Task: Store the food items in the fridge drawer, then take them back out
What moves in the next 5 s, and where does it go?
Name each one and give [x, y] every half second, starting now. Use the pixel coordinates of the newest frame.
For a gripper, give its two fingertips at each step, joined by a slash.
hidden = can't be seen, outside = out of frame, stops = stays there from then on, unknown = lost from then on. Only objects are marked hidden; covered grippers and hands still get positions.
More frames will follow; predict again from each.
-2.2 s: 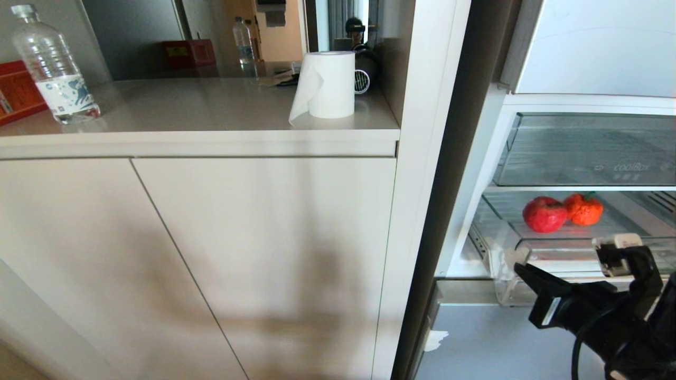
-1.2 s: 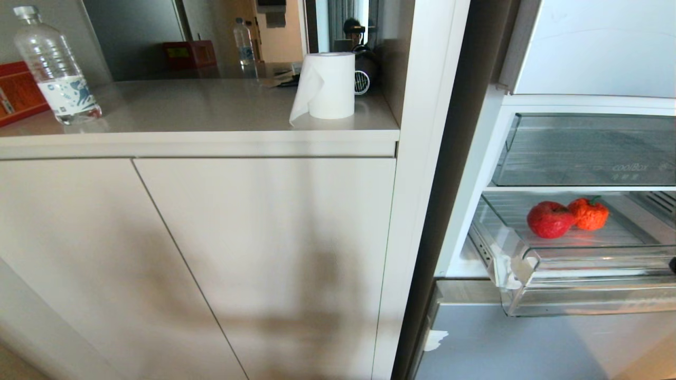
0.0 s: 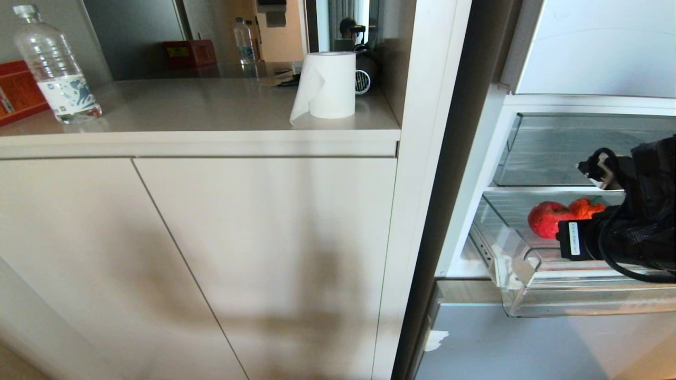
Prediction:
red apple: [550, 220] [567, 235] [576, 245] [589, 257] stops
orange bell pepper: [588, 214] [605, 228] [615, 237] [626, 248] [626, 248] [626, 248] [626, 248] [626, 248] hidden hidden hidden
clear plastic fridge drawer: [600, 249] [611, 263] [617, 271] [625, 282] stops
black robot gripper: [556, 236]/[587, 232] [594, 264]/[625, 259] [609, 278]/[641, 272] [625, 285]/[657, 278] [593, 247]/[626, 242] [561, 237]/[600, 233] [559, 237]/[602, 232] [556, 243]/[602, 238] stops

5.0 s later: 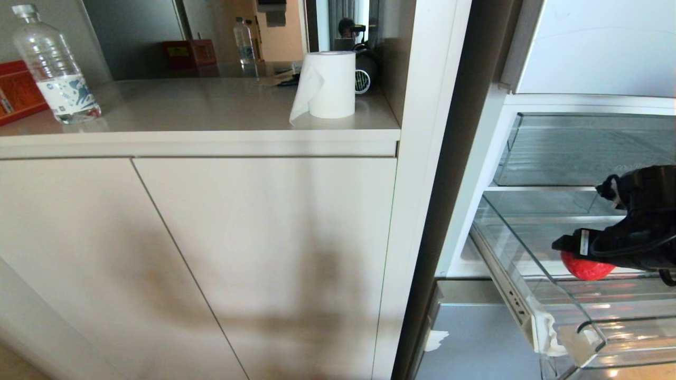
red apple: [588, 258] [588, 258] [604, 253] [621, 249] [634, 246] hidden hidden hidden hidden hidden hidden
black robot gripper: [552, 245]/[602, 242] [553, 247]/[602, 244] [569, 243]/[617, 240] [586, 239]/[633, 235] [599, 235]/[645, 232] outside outside outside outside outside outside

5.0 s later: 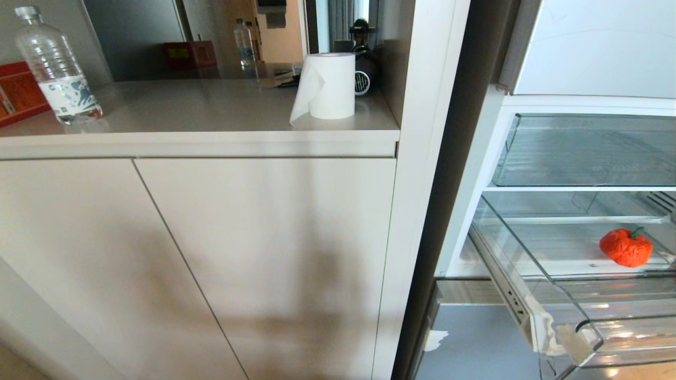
orange bell pepper: [626, 248] [613, 243] [499, 210] [401, 194] [329, 194] [321, 194] stops
clear plastic fridge drawer: [625, 282] [612, 278] [504, 247] [399, 233] [319, 235] [309, 236] stops

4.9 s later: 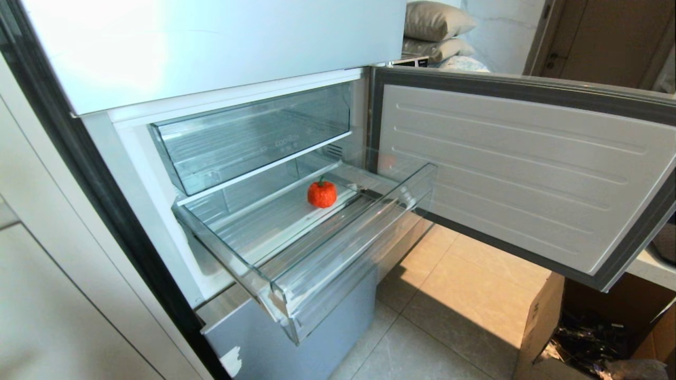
orange bell pepper: [322, 194] [322, 194] [322, 194] [322, 194] [322, 194] [322, 194] [322, 194] [322, 194] [322, 194] [324, 194] [351, 193]
clear plastic fridge drawer: [311, 236] [311, 236] [311, 236] [311, 236] [311, 236] [311, 236] [311, 236] [311, 236] [311, 236] [313, 236] [342, 233]

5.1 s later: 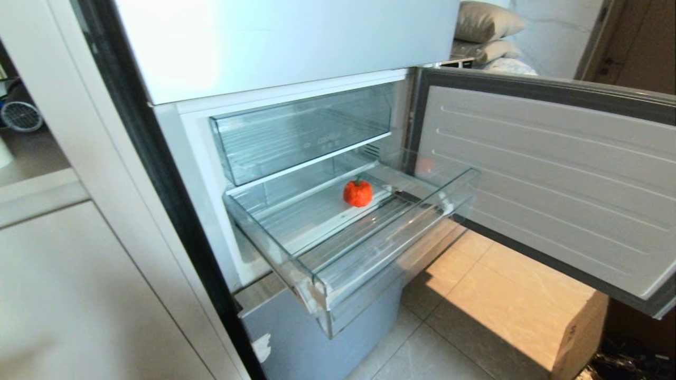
orange bell pepper: [358, 193] [449, 201] [506, 212] [527, 218] [521, 229] [512, 248] [508, 257] stops
clear plastic fridge drawer: [350, 232] [452, 239] [515, 251] [535, 258] [530, 270] [522, 289] [517, 298] stops

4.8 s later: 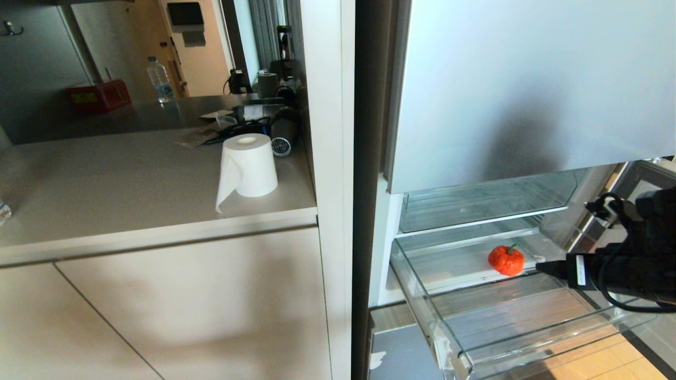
orange bell pepper: [506, 260] [506, 260] [506, 260] [506, 260] [506, 260] [506, 260] [514, 259] [530, 257] [591, 259] [671, 315] hidden
black robot gripper: [536, 266]/[565, 258] [509, 251]/[537, 244] [496, 255]/[524, 246] [489, 254]/[518, 246] [484, 253]/[514, 247] [483, 254]/[514, 249] [492, 254]/[521, 249] [509, 251]/[537, 246] [568, 251]/[597, 245] [658, 310]/[674, 300] outside

